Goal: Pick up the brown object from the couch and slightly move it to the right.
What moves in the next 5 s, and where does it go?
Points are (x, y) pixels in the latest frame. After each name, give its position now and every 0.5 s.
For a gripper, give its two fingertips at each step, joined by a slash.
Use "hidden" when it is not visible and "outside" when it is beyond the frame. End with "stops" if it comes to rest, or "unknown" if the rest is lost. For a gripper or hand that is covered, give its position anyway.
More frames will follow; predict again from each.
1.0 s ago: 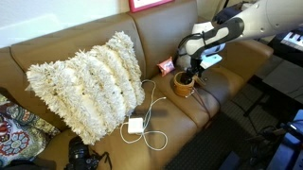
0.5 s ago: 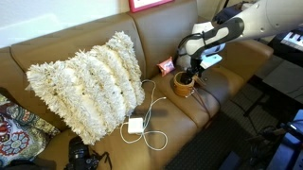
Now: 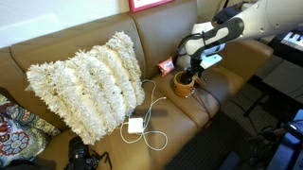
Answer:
brown woven basket bag: (186, 84) (186, 85) (186, 86) (186, 87) (186, 88) (187, 85) (189, 81) (196, 65) (210, 62) (207, 67) (204, 72)
gripper: (199, 77)/(191, 82) (198, 78)/(191, 82) (196, 80)/(193, 82) (197, 79)/(192, 83) (198, 78)/(191, 83) (196, 80)/(193, 82) (196, 77)/(194, 78) (203, 62)/(201, 63) (218, 60)/(216, 61) (220, 62)/(218, 63) (216, 66)/(212, 67)

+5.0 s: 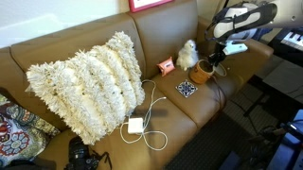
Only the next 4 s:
gripper: (216, 66)/(212, 67) (219, 64)/(209, 66) (218, 57)/(207, 59) (215, 36)/(205, 40) (213, 27)/(202, 31) stops

